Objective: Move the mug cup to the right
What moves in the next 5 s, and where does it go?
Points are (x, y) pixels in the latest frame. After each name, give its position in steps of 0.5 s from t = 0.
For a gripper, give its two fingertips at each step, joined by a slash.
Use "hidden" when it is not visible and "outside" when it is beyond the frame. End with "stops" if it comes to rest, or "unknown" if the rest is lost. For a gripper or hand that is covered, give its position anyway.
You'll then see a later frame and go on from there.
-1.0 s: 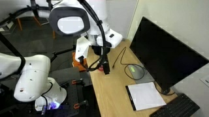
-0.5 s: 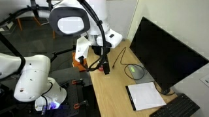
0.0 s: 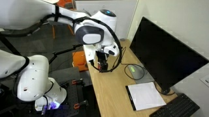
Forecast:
red mug: (102, 68) (102, 68) (102, 68) (102, 68) (102, 68) (102, 68) (103, 68) (108, 72) (112, 76) (113, 83) (113, 87)
gripper: (103, 72)/(100, 62) (100, 73)/(98, 64) (100, 73)/(99, 65) (101, 71)/(100, 63) (103, 71)/(102, 65) (103, 70)/(102, 68) (103, 70)/(102, 69) (107, 71)/(107, 70) (113, 79)/(113, 78) (113, 86)/(112, 85) (112, 90)/(112, 89)

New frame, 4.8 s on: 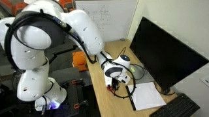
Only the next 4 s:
red mug: (112, 87) (114, 88) (113, 90) (113, 91) (111, 91) stops
gripper: (113, 89)/(113, 88) (113, 90)/(113, 89) (112, 92)/(112, 92) (109, 91)/(110, 91) (108, 91)/(108, 91) (107, 91)/(107, 91) (107, 91)/(107, 91) (107, 92)/(110, 89) (107, 93)/(112, 85)

